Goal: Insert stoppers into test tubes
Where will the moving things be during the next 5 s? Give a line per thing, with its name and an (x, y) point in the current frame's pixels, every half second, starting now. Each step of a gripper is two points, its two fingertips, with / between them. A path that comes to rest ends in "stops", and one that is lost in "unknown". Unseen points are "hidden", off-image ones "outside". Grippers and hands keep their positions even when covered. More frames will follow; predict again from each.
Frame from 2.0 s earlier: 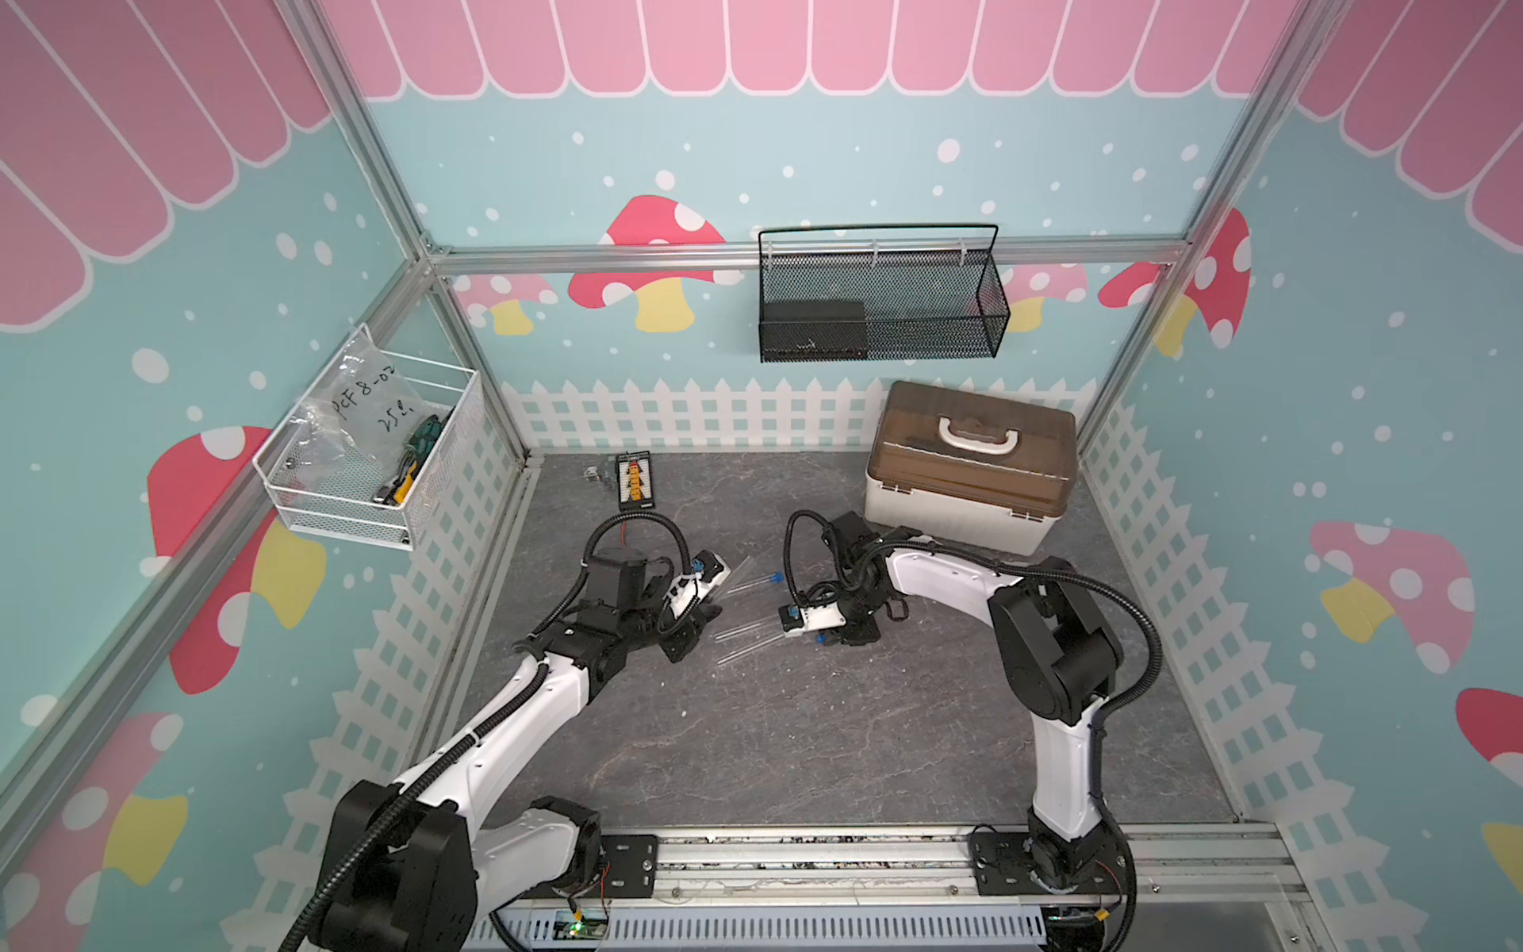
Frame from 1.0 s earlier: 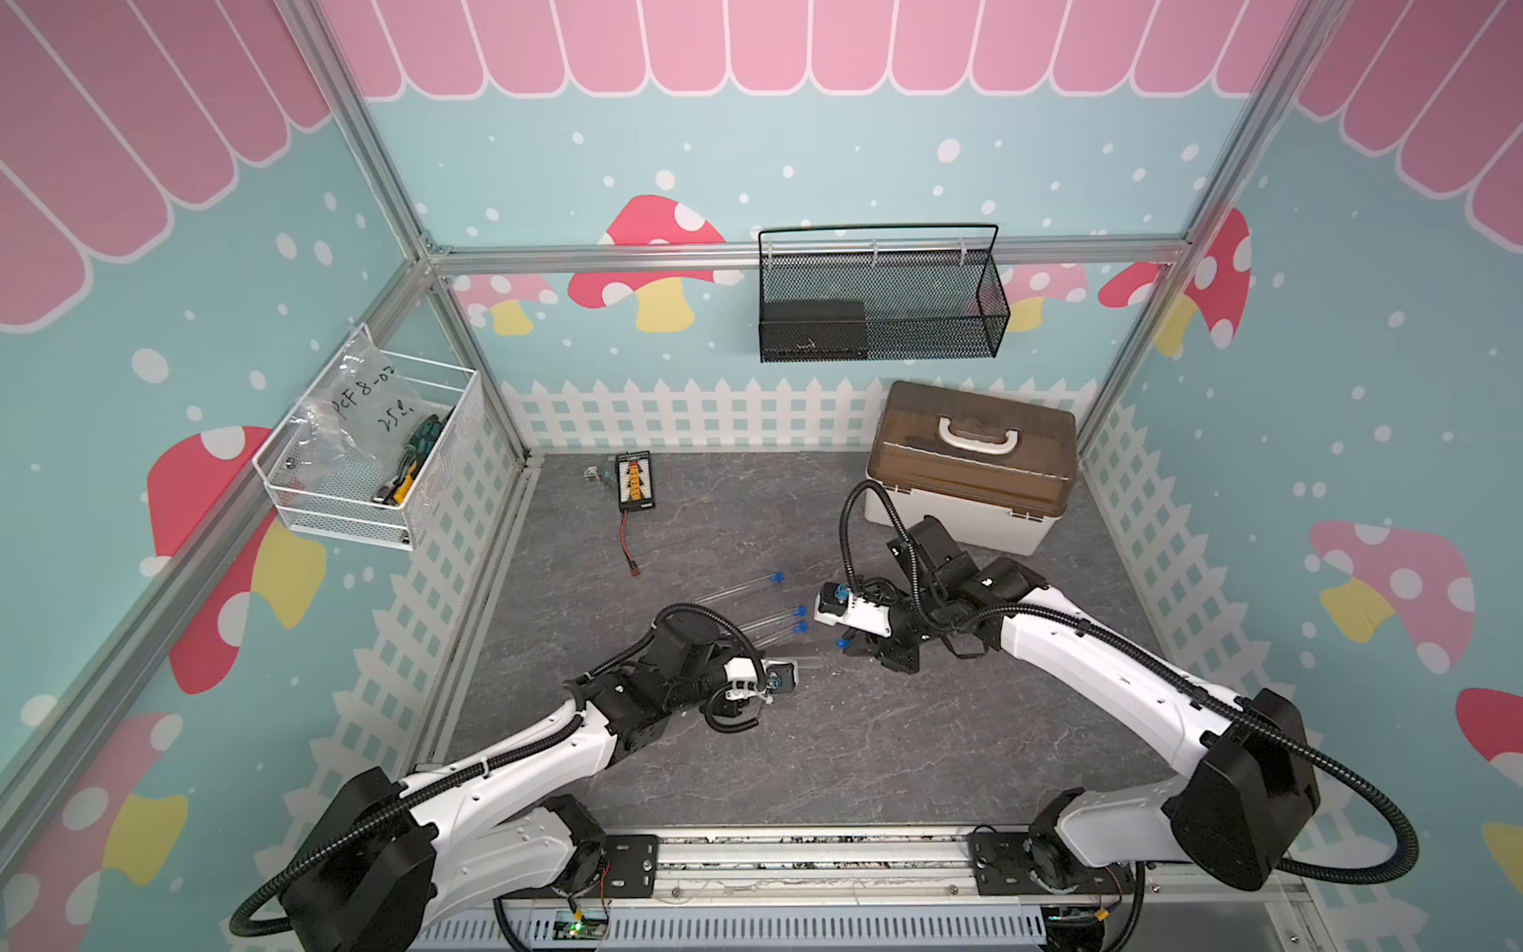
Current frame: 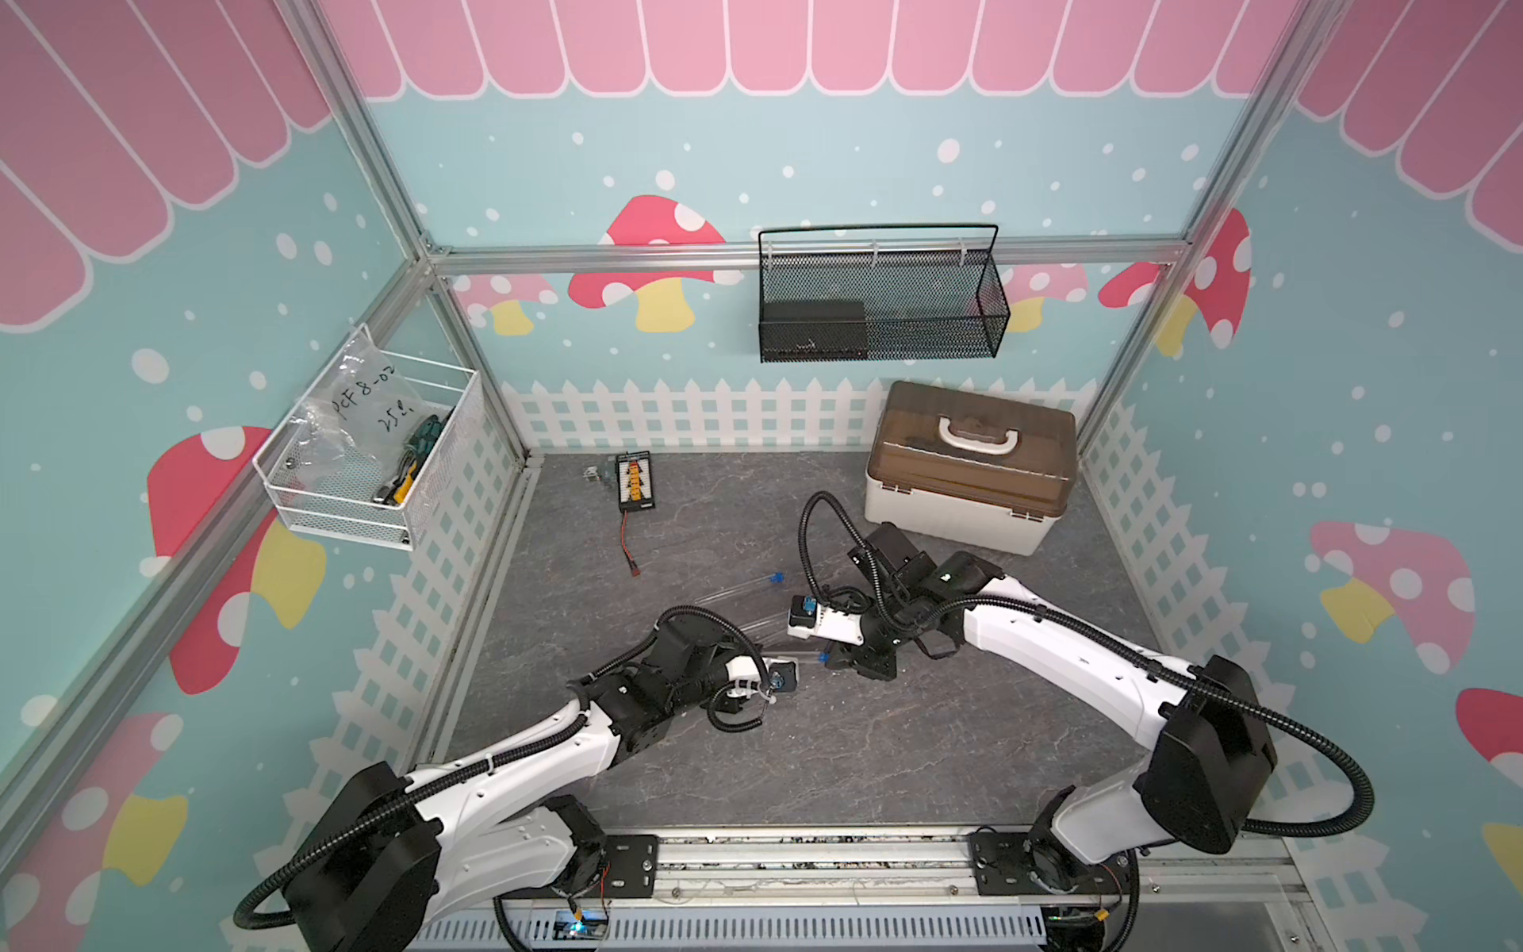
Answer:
clear test tube: (776, 659) (774, 657) (772, 661) (776, 667) (797, 669) (793, 629) (799, 622) stops
blue stopper: (823, 659) hidden hidden (826, 678) (846, 676) (831, 609) (830, 591) stops
robot's left gripper: (760, 648)/(761, 657) (756, 648)/(756, 656) (754, 649)/(754, 656) (750, 652)/(750, 660) (785, 652)/(786, 661) (794, 624)/(798, 633) (809, 623)/(813, 632) (814, 614)/(819, 623) stops
robot's right gripper: (829, 666)/(830, 658) (825, 666)/(825, 660) (818, 671)/(819, 666) (811, 675)/(813, 668) (816, 600)/(830, 568) (861, 571)/(884, 571) (841, 555)/(848, 569) (838, 561)/(840, 573) (831, 566)/(833, 578) stops

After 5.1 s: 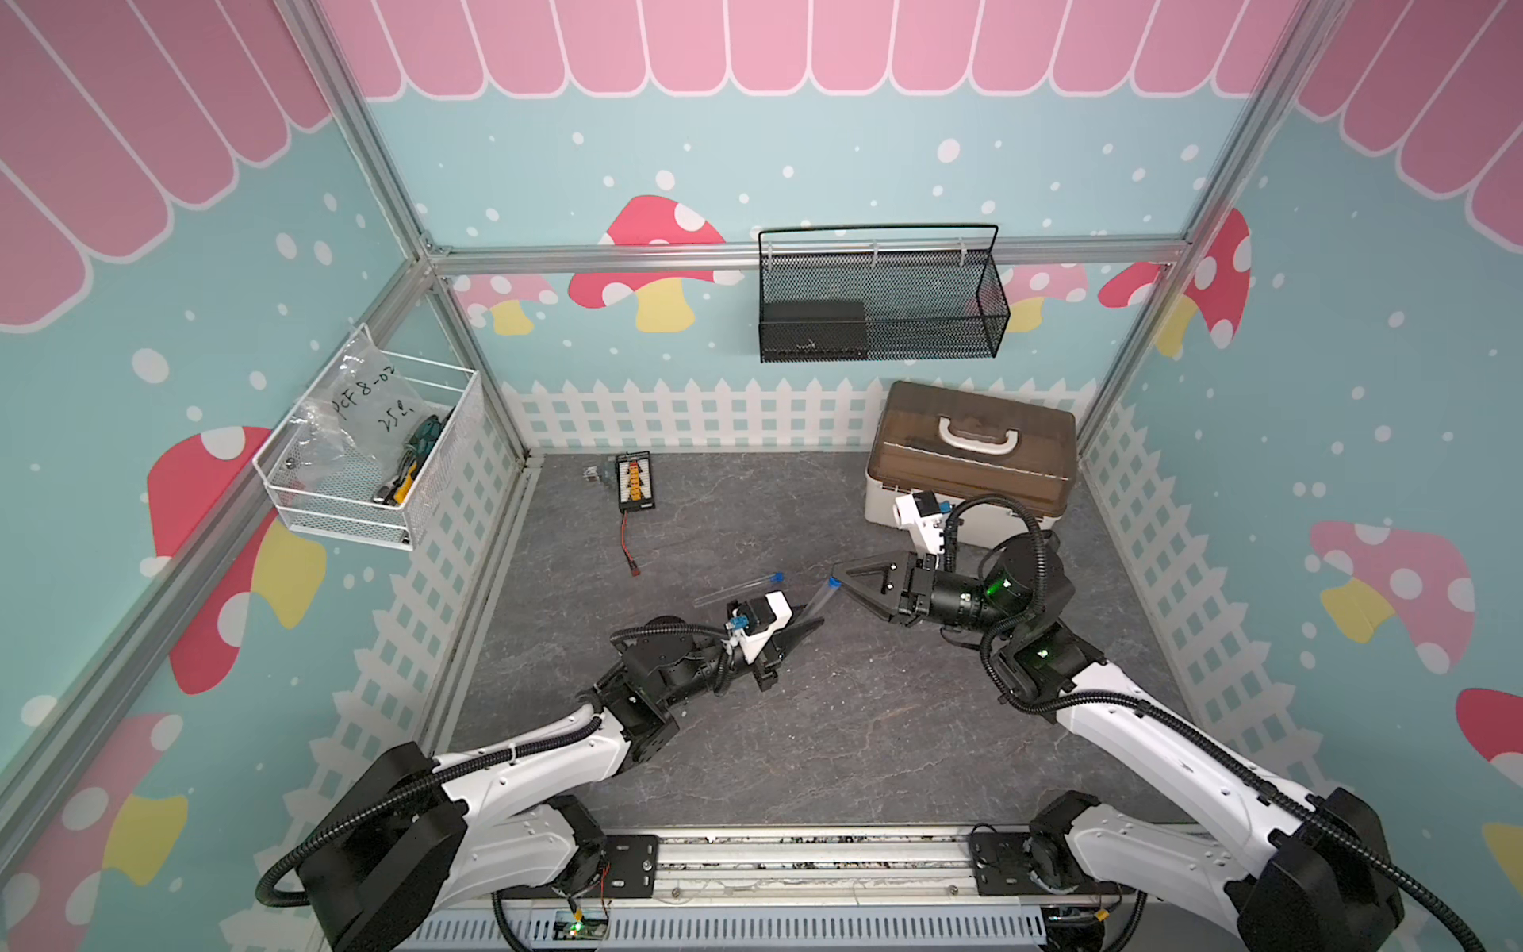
clear test tube: (802, 614) (802, 612) (809, 605) (815, 599) (806, 620) (785, 657) stops
blue stopper: (830, 585) (833, 583) (838, 574) (845, 567) (843, 592) (825, 635) stops
robot's left gripper: (817, 609)/(822, 618) (815, 607)/(820, 615) (818, 604)/(823, 612) (820, 592)/(825, 601) (792, 633)/(796, 640) (768, 670)/(771, 677) (771, 677)/(774, 683) (768, 667)/(775, 680) (777, 643)/(789, 663) (637, 562)/(674, 563) (586, 582)/(627, 577)
robot's right gripper: (832, 571)/(830, 578) (834, 570)/(832, 579) (839, 564)/(836, 574) (838, 543)/(837, 557) (920, 506)/(936, 513) (911, 562)/(940, 571) (910, 570)/(939, 578) (908, 573)/(936, 582) (914, 574)/(945, 582) (978, 577)/(1027, 580) (986, 579)/(1035, 578)

